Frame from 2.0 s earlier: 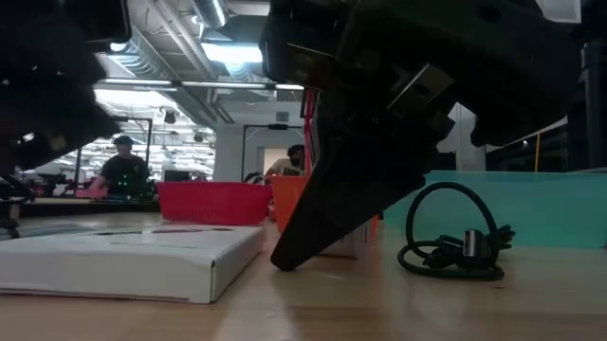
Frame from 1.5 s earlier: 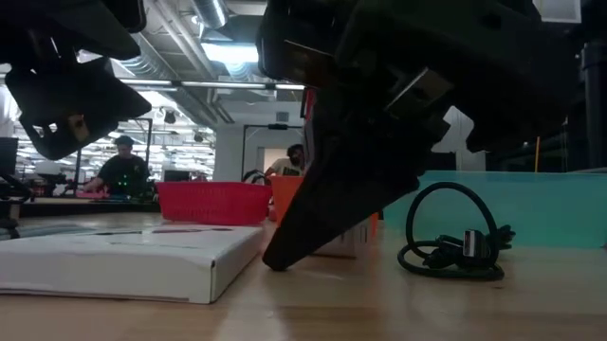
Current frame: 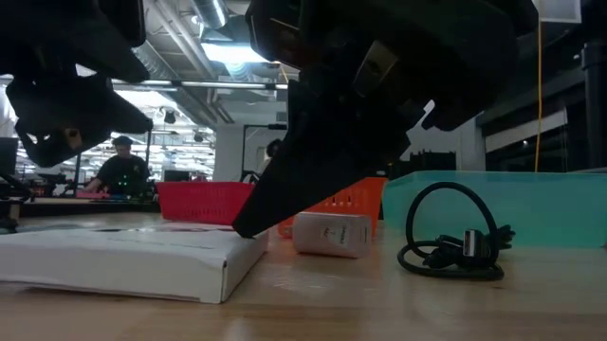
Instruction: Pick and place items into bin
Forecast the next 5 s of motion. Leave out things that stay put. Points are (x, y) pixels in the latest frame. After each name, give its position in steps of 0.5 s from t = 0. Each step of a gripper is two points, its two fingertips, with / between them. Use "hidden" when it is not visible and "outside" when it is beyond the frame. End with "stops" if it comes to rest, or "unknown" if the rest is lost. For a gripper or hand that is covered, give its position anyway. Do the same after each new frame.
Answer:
white Acer card reader box: (133, 252) (126, 254) (126, 254) (126, 254) (136, 242) (146, 230) (156, 219) (151, 206) (146, 182) (144, 171) (146, 172)
robot's left gripper: (149, 128)/(143, 85) (136, 168)/(141, 118) (108, 225)/(120, 174) (95, 251)/(111, 213) (116, 244)/(133, 205) (152, 207)/(166, 161) (170, 169)/(184, 112) (176, 162)/(190, 103) (197, 125)/(207, 60) (197, 117)/(205, 49) (206, 106)/(210, 38)
robot's right gripper: (248, 249)/(248, 249) (245, 256)/(245, 256) (246, 259)/(246, 259) (246, 260)/(246, 260) (244, 273)/(244, 273) (232, 291)/(232, 291) (231, 291)/(231, 291) (216, 282)/(216, 282) (196, 266)/(196, 266) (200, 266)/(200, 266) (196, 263)/(196, 263)

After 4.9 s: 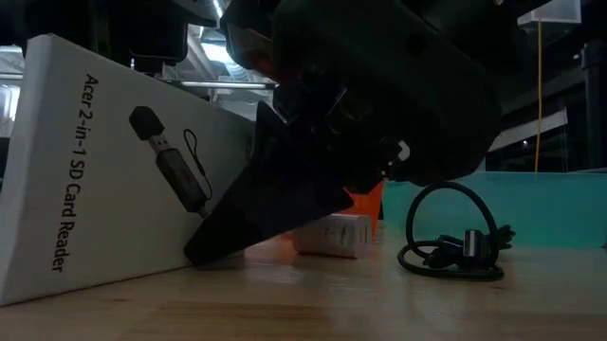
robot's left gripper: (204, 105)/(208, 37) (211, 106)/(216, 40) (214, 97)/(216, 29) (215, 84)/(213, 14) (202, 46)/outside (171, 9)/outside (139, 77)/(124, 47) (157, 66)/(160, 32) (159, 102)/(173, 65) (174, 100)/(191, 61) (170, 146)/(188, 122)
robot's right gripper: (196, 263)/(196, 263) (195, 263)/(195, 263) (192, 262)/(192, 262) (192, 262)/(192, 262) (218, 265)/(218, 265) (298, 239)/(298, 239) (335, 230)/(335, 230) (349, 230)/(349, 230) (349, 230)/(349, 230) (349, 230)/(349, 230) (356, 230)/(356, 230)

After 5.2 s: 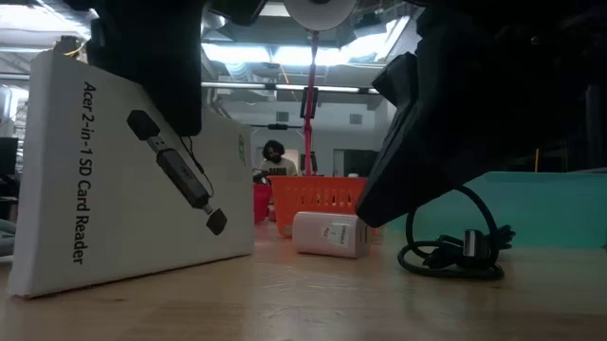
white Acer card reader box: (146, 173) (159, 116) (198, 62) (237, 8) (339, 16) (405, 15) (431, 71) (435, 116) (439, 162) (447, 198) (453, 210)
robot's left gripper: (176, 152)/(186, 136) (180, 67)/(180, 61) (190, 34)/(190, 29) outside (327, 1)/outside outside (404, 54)/(404, 50) (420, 105)/(421, 102) (413, 129)/(416, 122) (418, 115)/(423, 102) (399, 8)/(398, 6)
robot's right gripper: (359, 230)/(359, 230) (359, 229)/(359, 229) (378, 236)/(378, 236) (467, 125)/(467, 125) outside outside outside (591, 85)/(591, 85) (567, 100)/(567, 100) (564, 103)/(564, 103) (541, 109)/(541, 109)

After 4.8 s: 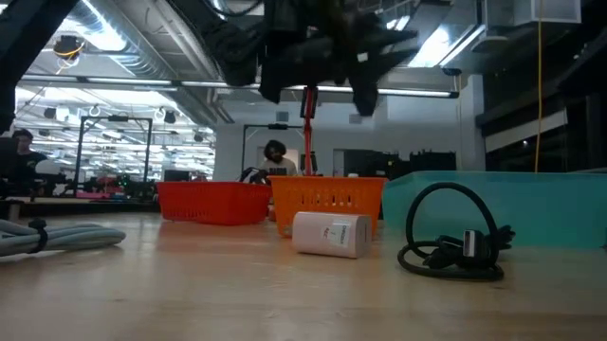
black coiled USB cable: (459, 242) (459, 242) (459, 242) (459, 242) (459, 242) (459, 242) (459, 242) (459, 242) (458, 240) (457, 238) (433, 197)
robot's left gripper: (418, 44)/(416, 33) (331, 22)/(331, 22) (297, 35)/(297, 35) outside (141, 42)/(141, 42) (153, 47)/(153, 47) (153, 47)/(153, 47) (160, 50)/(160, 50) (160, 50)/(160, 50) (163, 52)/(163, 51) (165, 50)/(164, 49)
robot's right gripper: (559, 105)/(559, 105) (528, 113)/(528, 113) (472, 144)/(472, 144) (426, 68)/(426, 68) (435, 114)/(435, 114) (470, 141)/(457, 143) (507, 220)/(467, 207) (519, 262)/(479, 243) (512, 274)/(484, 258) (507, 284)/(496, 278) (486, 241)/(486, 240)

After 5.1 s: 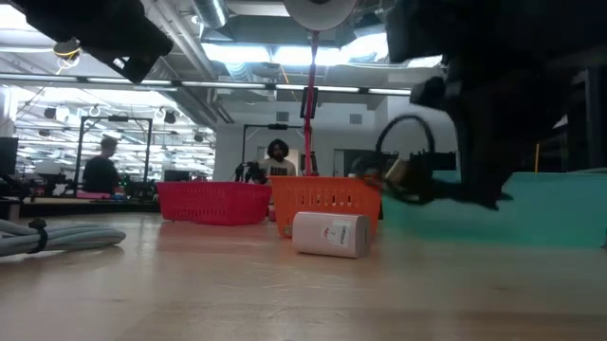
black coiled USB cable: (421, 177) (384, 71) (376, 22) (356, 13) (343, 20) (335, 19) (314, 30) (256, 83) (225, 132) (215, 160) (207, 183)
robot's left gripper: (169, 48)/(167, 46) (200, 33)/(184, 14) (266, 32)/(260, 13) (314, 11)/outside (348, 32)/(349, 15) (349, 15)/(348, 11) (324, 10)/(324, 8) (259, 85)/(260, 85) (225, 139)/(226, 139) (213, 158)/(213, 159) (212, 163)/(214, 166)
robot's right gripper: (470, 211)/(470, 211) (415, 126)/(415, 126) (374, 13)/(374, 13) (342, 26)/(342, 26) (332, 40)/(332, 40) (333, 40)/(333, 40) (330, 44)/(329, 50) (341, 76)/(341, 77) (339, 93)/(339, 93) (341, 98)/(341, 98) (341, 99)/(341, 99)

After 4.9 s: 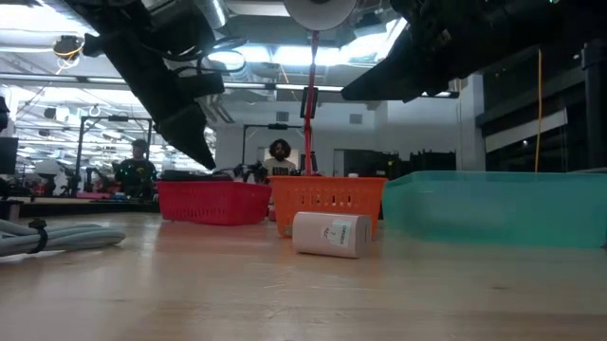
white USB wall charger: (331, 234) (331, 234) (331, 234) (331, 234) (331, 234) (331, 234) (331, 234) (331, 234) (331, 234) (324, 234) (315, 235)
robot's left gripper: (211, 163)/(213, 166) (212, 163)/(213, 166) (236, 127)/(235, 127) (204, 73)/(204, 73) outside outside outside outside outside (66, 1)/(64, 0) (66, 1)/(64, 1)
robot's right gripper: (341, 99)/(341, 99) (341, 99)/(341, 99) (341, 98)/(341, 98) (341, 97)/(341, 97) (339, 53)/(339, 53) (334, 89)/(334, 89) (338, 99)/(339, 102) (336, 115)/(346, 129) (330, 219)/(350, 213) (328, 266)/(349, 253) (299, 273)/(324, 258)

